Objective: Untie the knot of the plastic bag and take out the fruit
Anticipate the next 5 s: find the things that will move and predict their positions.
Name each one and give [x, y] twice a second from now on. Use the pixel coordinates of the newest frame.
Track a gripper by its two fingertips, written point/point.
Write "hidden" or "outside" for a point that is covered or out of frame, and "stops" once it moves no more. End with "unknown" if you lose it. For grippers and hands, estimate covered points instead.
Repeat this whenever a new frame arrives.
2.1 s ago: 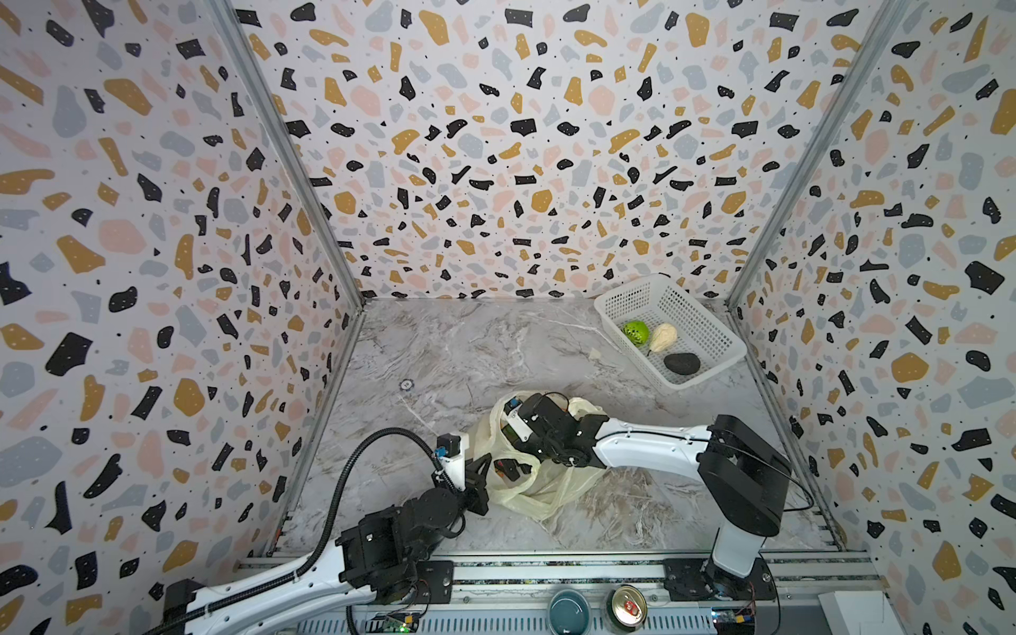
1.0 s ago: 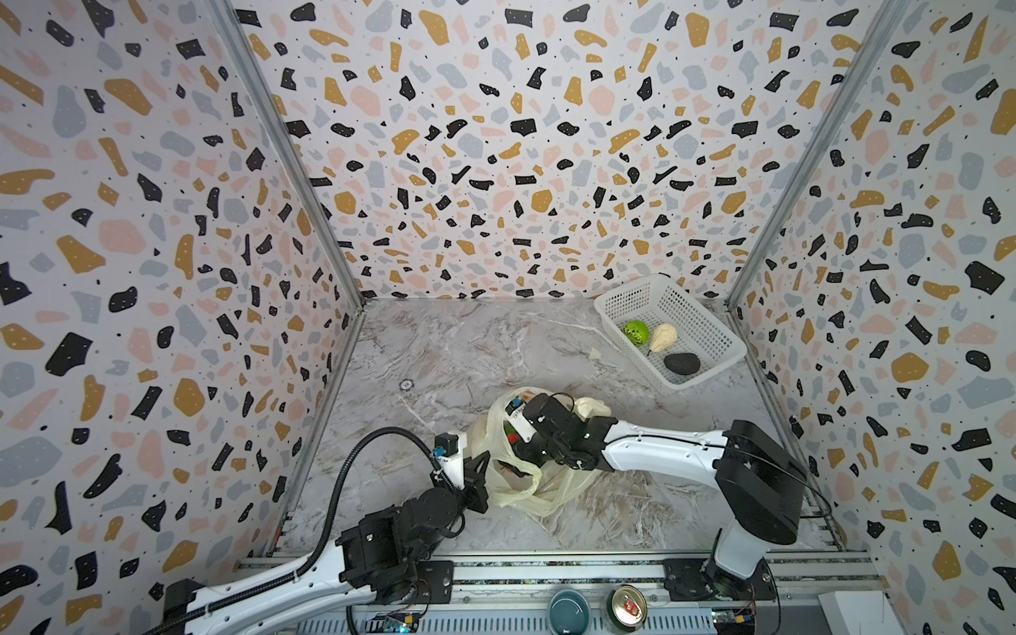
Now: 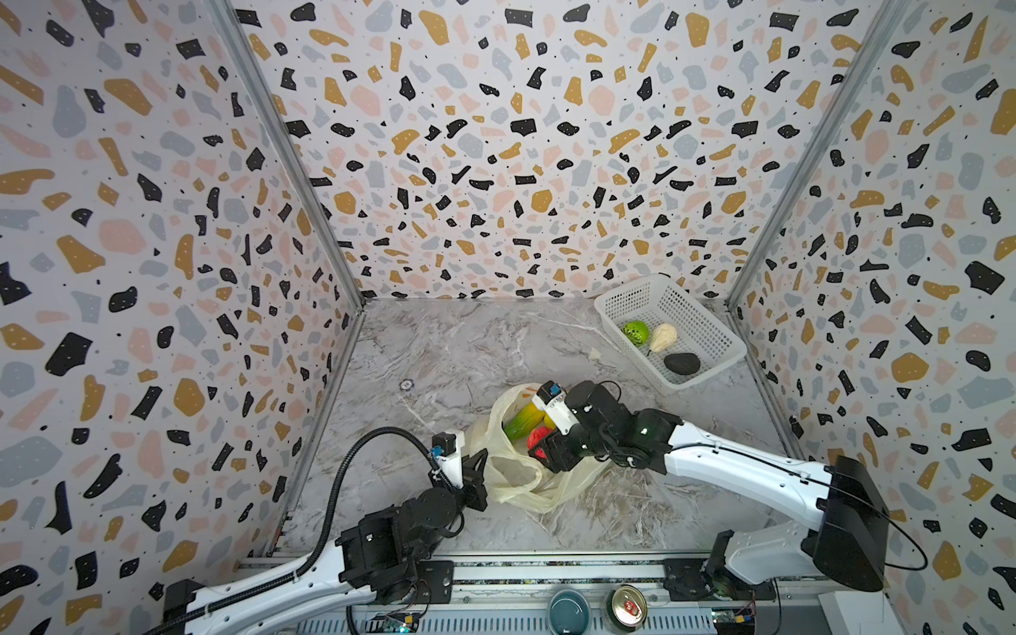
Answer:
red fruit: [541, 443] [589, 362] [659, 320] [678, 335] [681, 341] hidden hidden [678, 343] stops
right gripper: [533, 454]/[544, 435] [576, 368]/[589, 354] [647, 325]/[656, 313] [667, 332]/[673, 316] [667, 329]/[673, 310] [617, 360]/[629, 344] [567, 391]/[586, 379] [535, 424]/[555, 411] [522, 449]/[539, 431] [522, 472]/[531, 449] [524, 490]/[528, 466]

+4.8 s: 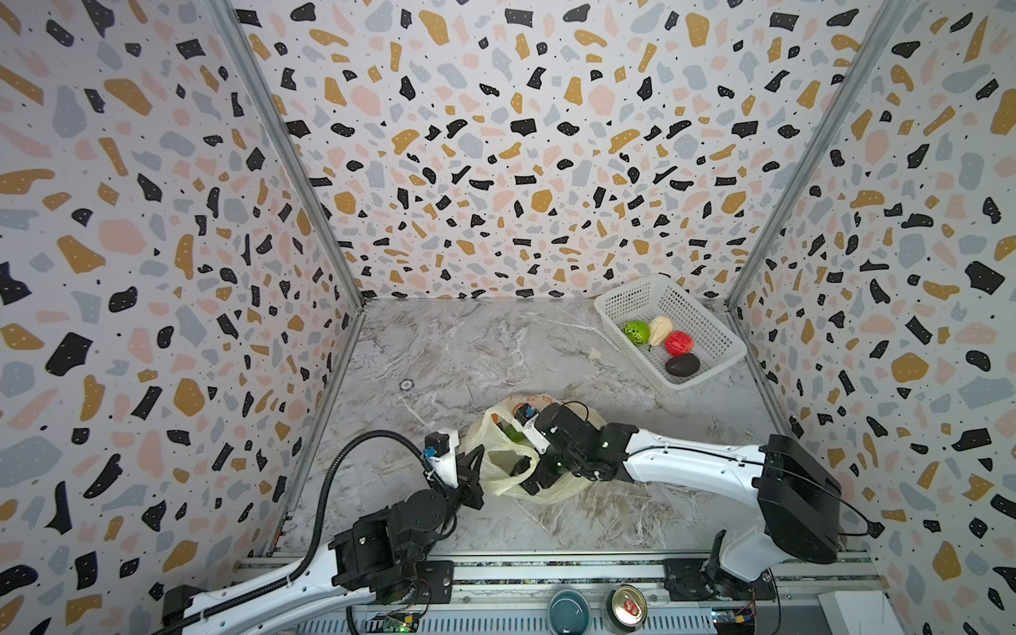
long yellow-green mango: [518, 429] [520, 429] [521, 431] [522, 435] [525, 430] [530, 424] [531, 425] [532, 433] [538, 434] [563, 406] [605, 365]
yellow lemon: hidden [544, 433] hidden hidden hidden hidden hidden hidden hidden hidden [559, 416]
left gripper: [479, 444]/[484, 446] [481, 441]/[485, 443] [483, 441]/[488, 443] [487, 443]/[492, 444] [492, 449]/[497, 451] [498, 455]/[503, 456] [499, 455]/[504, 457] [495, 453]/[500, 454] stops
right gripper: [522, 486]/[527, 460] [527, 497]/[530, 474] [519, 484]/[528, 460] [502, 454]/[521, 429] [510, 451]/[525, 425] [522, 439]/[531, 421] [524, 437]/[533, 423] [528, 447]/[540, 432] [536, 449]/[549, 434] [556, 421]/[571, 408] [594, 378]/[610, 368]

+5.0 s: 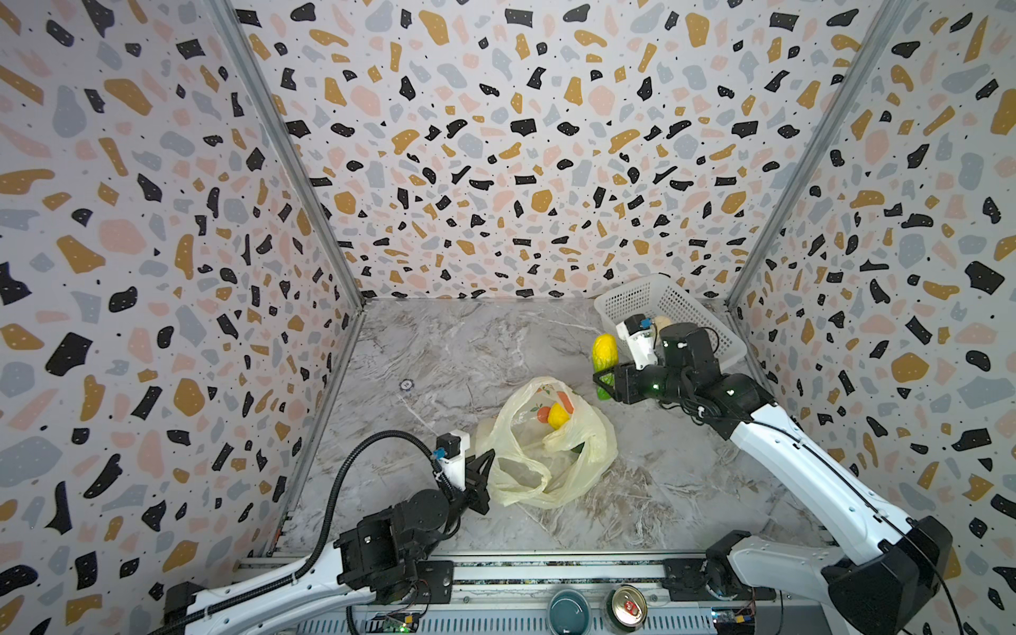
long yellow-green mango: [605, 365] [664, 332] [656, 343] [651, 352] stops
right gripper: [594, 378]/[610, 368] [651, 343]/[664, 332] [652, 340]/[661, 325] [649, 338]/[656, 319] [624, 350]/[637, 335] [572, 412]/[590, 399] [531, 451]/[550, 437] [523, 464]/[535, 450] [523, 496]/[525, 471] [501, 472]/[513, 448] [499, 461]/[509, 433]

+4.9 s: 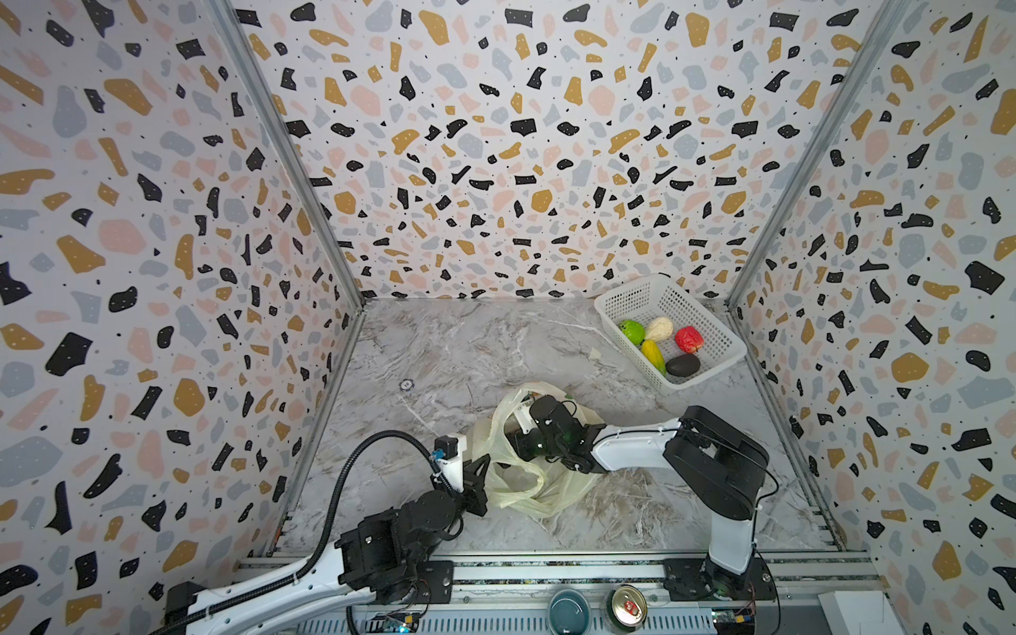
dark green avocado: hidden hidden hidden hidden hidden hidden [546, 424] [602, 377] [639, 349] [650, 348] [661, 348]
right gripper: [498, 464]/[510, 435] [500, 452]/[509, 426] [502, 441]/[508, 418] [504, 441]/[511, 418] [508, 442]/[515, 419] [516, 445]/[528, 425] [533, 437]/[549, 420] [589, 384]/[604, 370] [627, 350]/[640, 337] [637, 344]/[649, 329] [648, 337]/[658, 321]

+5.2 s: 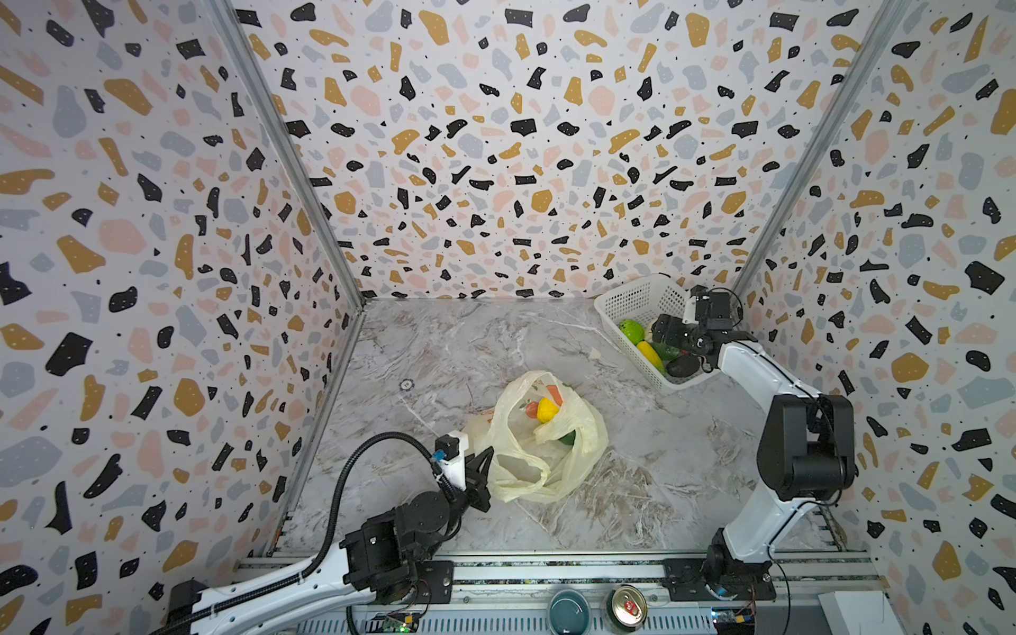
left gripper: [489, 446]/[494, 448] [490, 446]/[495, 447] [491, 445]/[496, 447] [492, 444]/[497, 446] [491, 444]/[496, 446] [492, 444]/[496, 446] [492, 444]/[497, 446] [494, 444]/[498, 446] [511, 450]/[516, 453] [519, 454]/[524, 456] [519, 454]/[524, 456]
right gripper: [652, 335]/[662, 317] [604, 367]/[617, 350] [556, 400]/[571, 382] [521, 428]/[537, 410] [541, 438]/[547, 418] [540, 451]/[548, 431] [515, 451]/[527, 426] [529, 433]/[524, 408] [535, 433]/[537, 408] stops

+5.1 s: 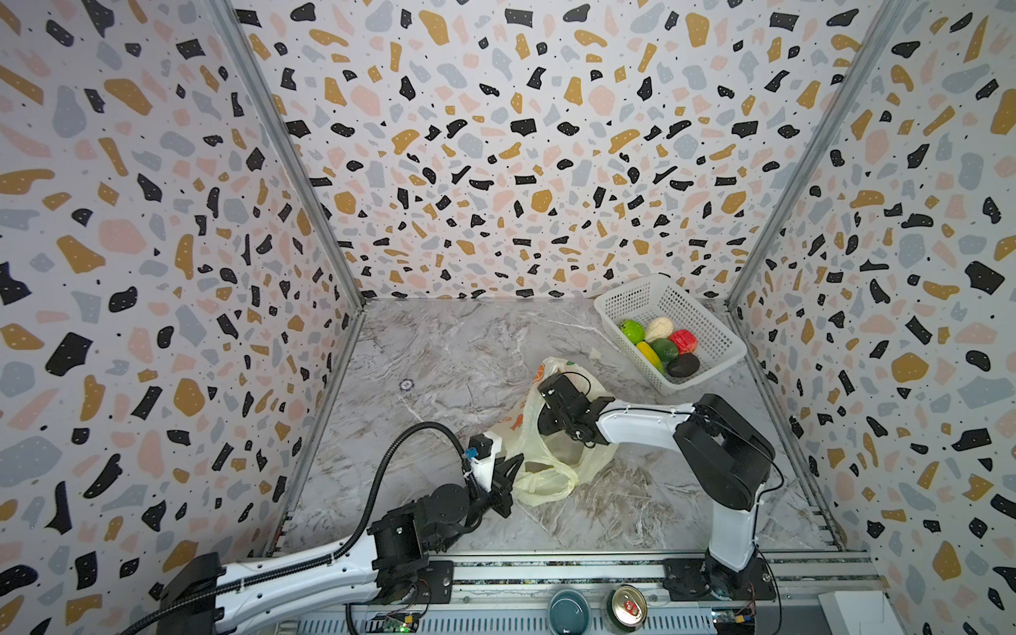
yellow lemon: hidden [540, 418] [541, 433] [547, 441] [555, 415] [611, 353] [662, 337] hidden [648, 333] stops
left gripper: [519, 454]/[524, 456] [511, 448]/[516, 449] [502, 441]/[506, 443] [494, 439]/[499, 440] [491, 439]/[496, 441] [490, 439]/[495, 441] [487, 437]/[492, 439] [481, 434]/[485, 435] [486, 436]/[491, 438] stops
right gripper: [541, 432]/[544, 411] [533, 429]/[544, 413] [533, 444]/[546, 429] [541, 451]/[554, 435] [544, 424]/[561, 411] [597, 359]/[614, 347] [652, 338]/[661, 323] [647, 322]/[656, 304] [642, 320]/[650, 302] [605, 352]/[621, 340] [559, 421]/[579, 406]

